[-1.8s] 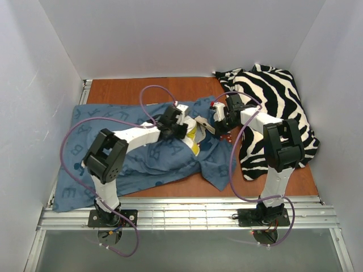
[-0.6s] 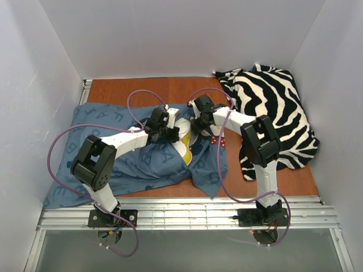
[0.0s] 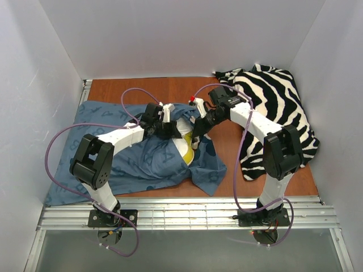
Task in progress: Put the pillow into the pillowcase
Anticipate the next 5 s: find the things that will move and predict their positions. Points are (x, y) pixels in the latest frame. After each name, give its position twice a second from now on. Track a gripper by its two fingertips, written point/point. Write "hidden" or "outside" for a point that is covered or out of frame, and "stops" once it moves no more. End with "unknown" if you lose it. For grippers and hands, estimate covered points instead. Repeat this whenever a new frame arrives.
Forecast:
blue cartoon-print pillowcase: (136, 148) (137, 147) (146, 150) (144, 151) (143, 151) (143, 151) (144, 143) (145, 135) (145, 136) stops
white and yellow pillow: (151, 148) (152, 147) (158, 151) (158, 152) (159, 153) (158, 154) (157, 145) (155, 137) hidden hidden hidden
left gripper: (181, 138)/(182, 135) (183, 133)/(183, 123) (180, 127)/(181, 125) (196, 168)/(200, 162) (197, 174)/(203, 169) (200, 178)/(206, 173) (195, 164)/(200, 159) (191, 153)/(194, 148) (192, 160)/(196, 156) (194, 166)/(198, 164) (191, 164)/(198, 159)
right gripper: (192, 137)/(196, 138) (192, 143)/(195, 144) (201, 137)/(204, 138) (209, 145)/(212, 147) (216, 149)/(219, 153) (218, 151)/(221, 155) (210, 145)/(213, 148) (205, 139)/(208, 141) (209, 139)/(212, 141) (213, 139)/(216, 141) (217, 132)/(220, 135)

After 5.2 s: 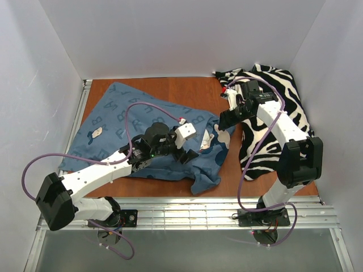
blue cartoon-print pillowcase: (149, 137) (150, 138) (153, 137) (153, 138) (153, 138) (152, 139) (152, 139) (152, 134) (152, 132) (151, 132) (155, 120)
left gripper: (189, 162)/(199, 155) (205, 160)/(215, 155) (205, 149)/(212, 144) (201, 152)/(205, 148) (183, 142)/(188, 136) (163, 133)/(166, 128) (143, 128)/(144, 124) (120, 127)/(121, 123) (105, 162)/(105, 157) (95, 167)/(96, 163) (82, 141)/(83, 137)
right gripper: (218, 128)/(221, 130) (217, 133)/(220, 134) (217, 134)/(220, 136) (215, 137)/(217, 139) (215, 137)/(218, 139) (203, 130)/(205, 132) (180, 132)/(183, 134) (205, 110)/(212, 113) (225, 150)/(229, 157) (222, 158)/(225, 162) (234, 131)/(236, 135)

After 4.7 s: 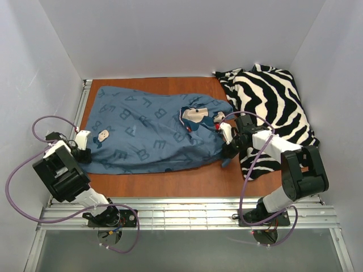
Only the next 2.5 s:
blue cartoon-print pillowcase: (151, 131) (158, 113) (155, 139) (165, 146) stops
left gripper: (90, 163)/(91, 160) (76, 125)/(78, 122) (61, 114)/(62, 110) (86, 85)/(89, 81) (103, 110)/(107, 105) (113, 142)/(117, 137)
right gripper: (222, 155)/(226, 159) (241, 115)/(243, 119) (246, 98)/(248, 102) (232, 82)/(235, 88) (231, 112)/(238, 117) (234, 146)/(243, 150)

